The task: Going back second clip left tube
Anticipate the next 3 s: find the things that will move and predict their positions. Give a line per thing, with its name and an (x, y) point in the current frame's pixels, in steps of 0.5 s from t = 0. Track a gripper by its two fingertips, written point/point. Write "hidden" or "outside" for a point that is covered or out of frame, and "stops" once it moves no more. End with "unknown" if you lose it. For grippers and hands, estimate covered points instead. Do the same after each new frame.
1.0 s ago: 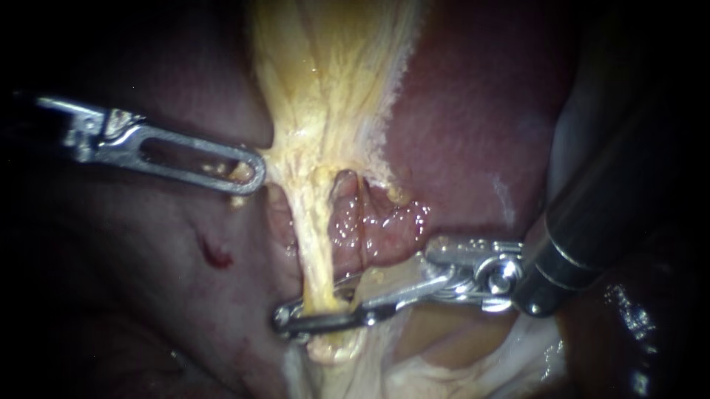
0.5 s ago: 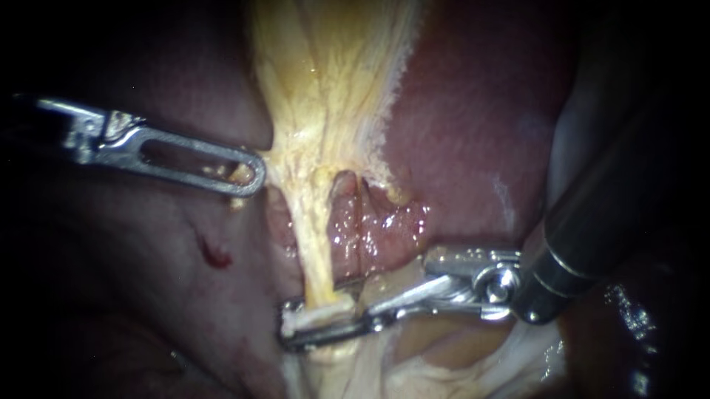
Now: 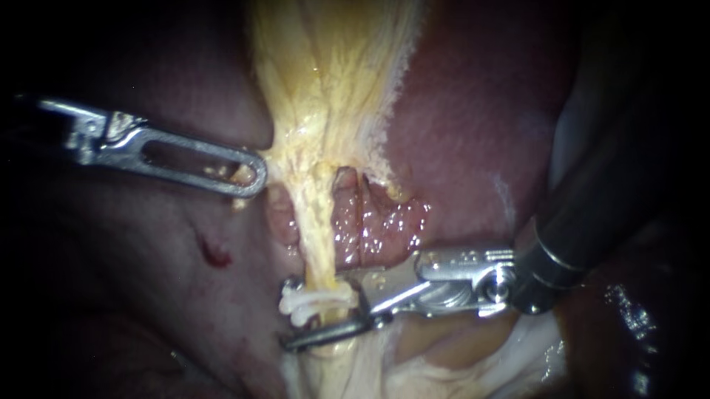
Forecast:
white surgical clip: (317, 297) (315, 284) (315, 284) (315, 285) (317, 284) (325, 282) (327, 279)
left gripper: (265, 175)/(263, 178) (268, 180)/(266, 183) (269, 179)/(267, 182) (269, 179)/(267, 182) (274, 180)/(272, 183) (317, 190)/(315, 194) (330, 184)/(327, 188)
right gripper: (286, 285)/(283, 345) (298, 258)/(293, 319) (344, 234)/(342, 299) (390, 210)/(390, 280) (428, 190)/(430, 263) stops

